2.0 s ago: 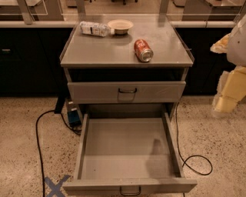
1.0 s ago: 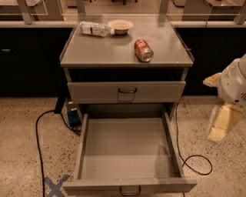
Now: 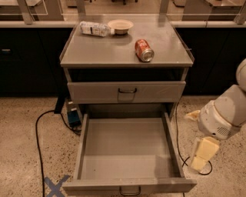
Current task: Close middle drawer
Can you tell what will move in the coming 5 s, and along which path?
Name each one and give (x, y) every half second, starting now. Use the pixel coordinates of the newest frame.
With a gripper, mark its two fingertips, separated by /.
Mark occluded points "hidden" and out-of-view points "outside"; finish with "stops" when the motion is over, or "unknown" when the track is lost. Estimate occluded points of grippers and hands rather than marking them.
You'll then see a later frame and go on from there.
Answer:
robot gripper: (185, 117)/(193, 172) (170, 139)/(179, 191) (164, 151)/(175, 195) (159, 161)/(172, 195) (148, 178)/(161, 195) (142, 189)/(155, 195) (140, 192)/(153, 195) (137, 194)/(148, 195) (133, 195)/(143, 195) (134, 186)/(140, 195) (134, 182)/(139, 195)

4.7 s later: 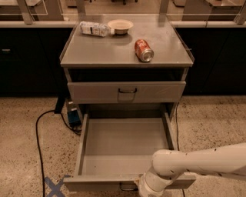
gray drawer with metal handle: (128, 150) (128, 150) (128, 145) (127, 140) (127, 140) (127, 133) (127, 127) (126, 124) (126, 124) (126, 119) (126, 117)
robot gripper: (134, 182)/(139, 195) (134, 181)/(139, 195) (134, 175)/(138, 195) (136, 169)/(139, 195) (140, 167)/(143, 195) (139, 160)/(139, 195) (137, 151)/(136, 187) (136, 145)/(133, 179) (135, 143)/(131, 177) (136, 138)/(131, 170) (137, 135)/(130, 165)

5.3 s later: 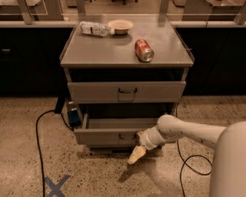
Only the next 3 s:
gray drawer with metal handle: (126, 117) (126, 116) (126, 114) (126, 111) (125, 109) stops
robot gripper: (137, 134)/(130, 163) (138, 132)/(130, 157) (140, 129)/(130, 154) (140, 125)/(129, 147) (142, 121)/(130, 139) (142, 121)/(130, 139) (142, 122)/(133, 137)

